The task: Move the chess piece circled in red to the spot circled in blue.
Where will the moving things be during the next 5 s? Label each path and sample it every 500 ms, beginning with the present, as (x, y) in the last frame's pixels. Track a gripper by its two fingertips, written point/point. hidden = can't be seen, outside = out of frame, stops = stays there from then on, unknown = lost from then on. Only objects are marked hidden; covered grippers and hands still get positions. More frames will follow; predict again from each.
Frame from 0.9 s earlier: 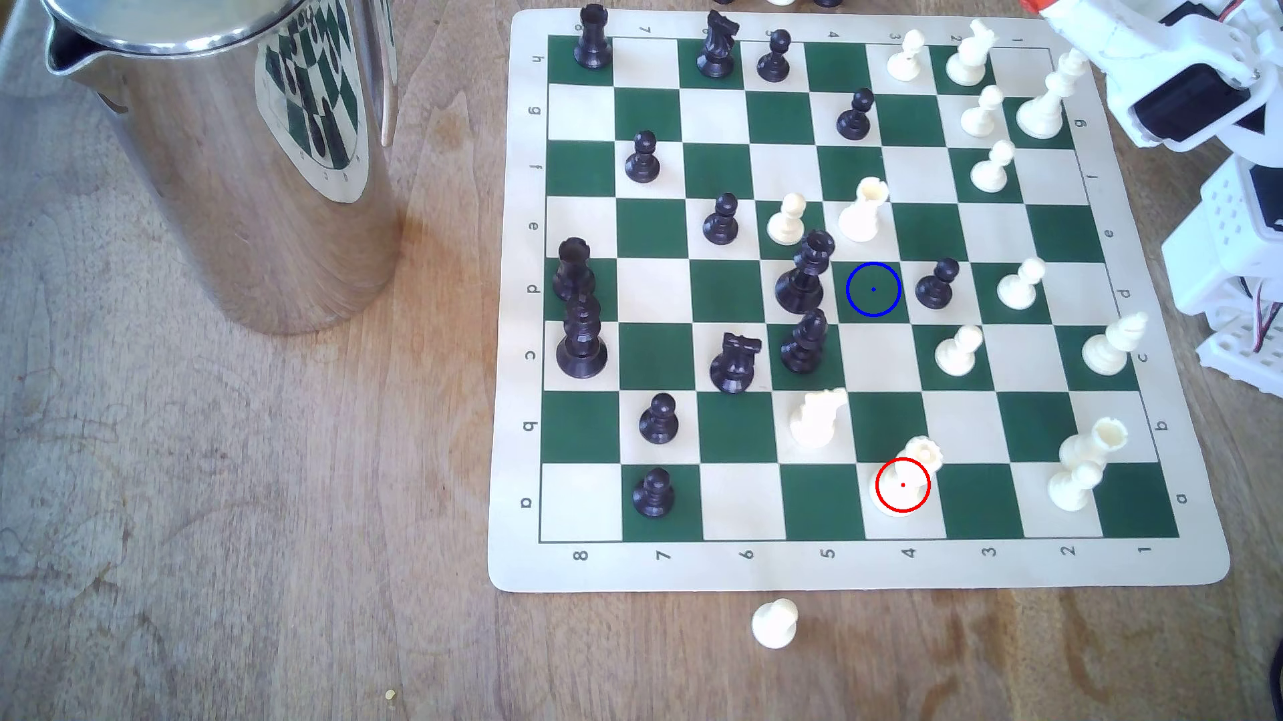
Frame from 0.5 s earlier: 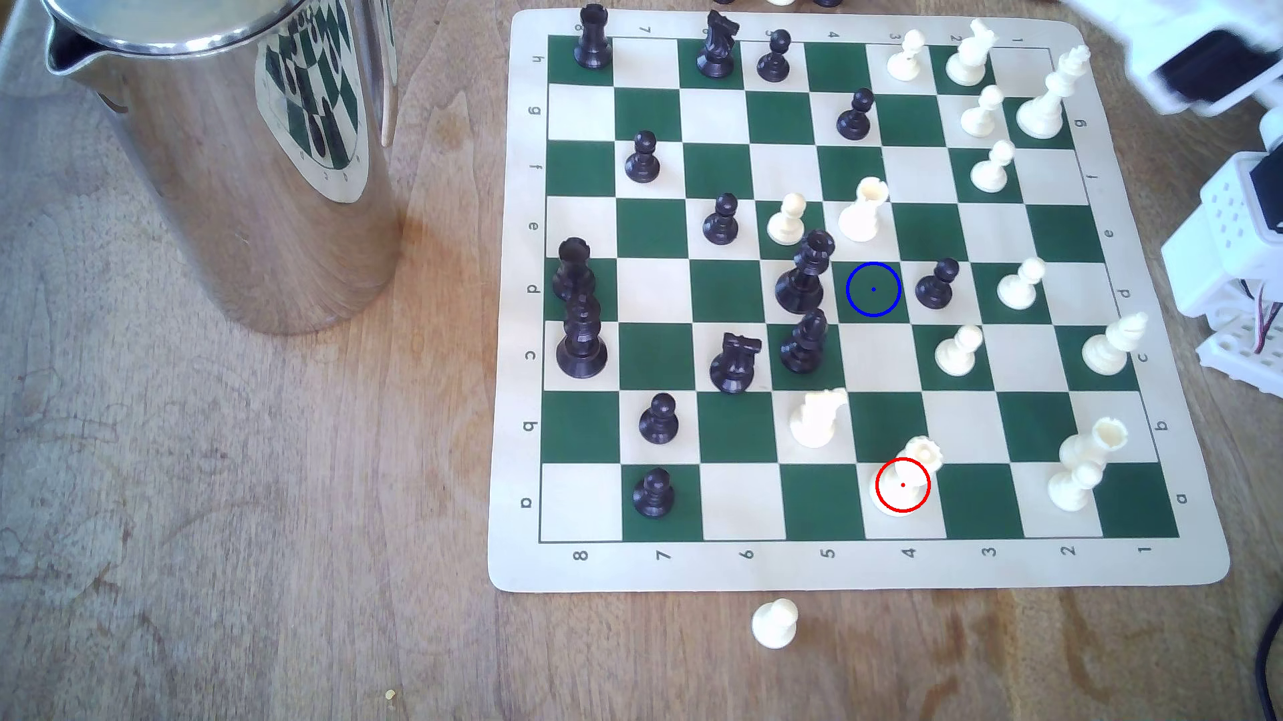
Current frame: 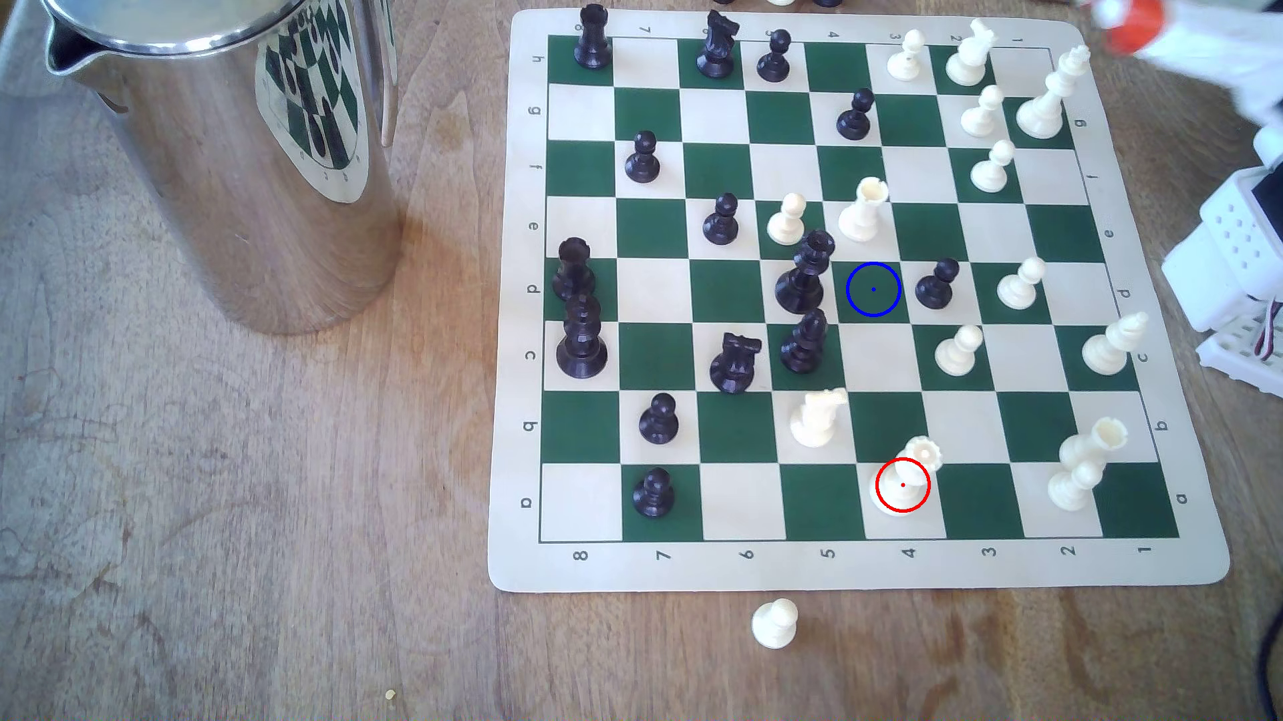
white chess queen: (908, 477) (908, 477) (908, 477) (908, 477) (908, 477) (908, 477) (907, 477) (904, 479) (901, 481) (900, 478) (889, 376)
gripper: outside (1108, 135)/(1108, 136) (1021, 347)/(1046, 378) (1000, 363)/(1029, 406) (932, 401)/(955, 442) (929, 428)/(956, 476) (915, 443)/(943, 494) (904, 468)/(934, 521) (891, 463)/(916, 510) (893, 460)/(900, 474) (881, 350)/(888, 364)

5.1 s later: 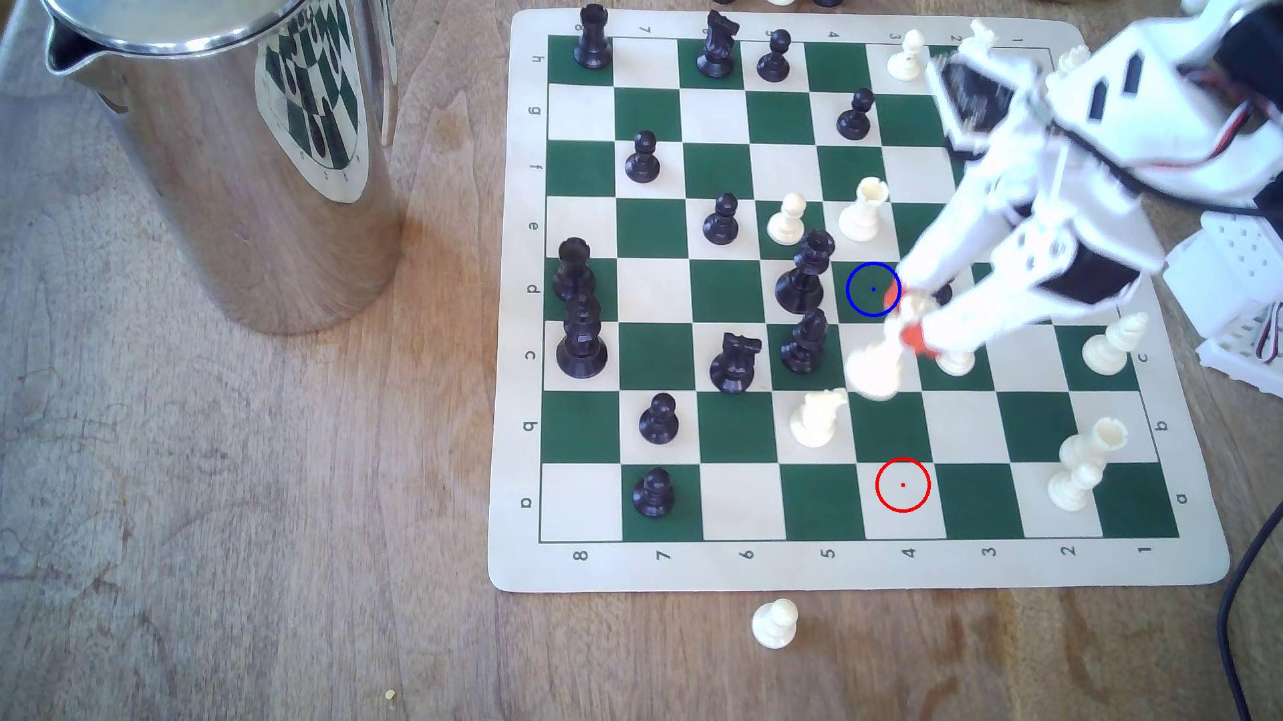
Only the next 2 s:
white chess queen: (886, 350) (884, 272) stops
gripper: (890, 319)/(896, 334) (884, 243)/(888, 256) (874, 256)/(876, 268) (860, 248)/(862, 259) (858, 240)/(860, 251)

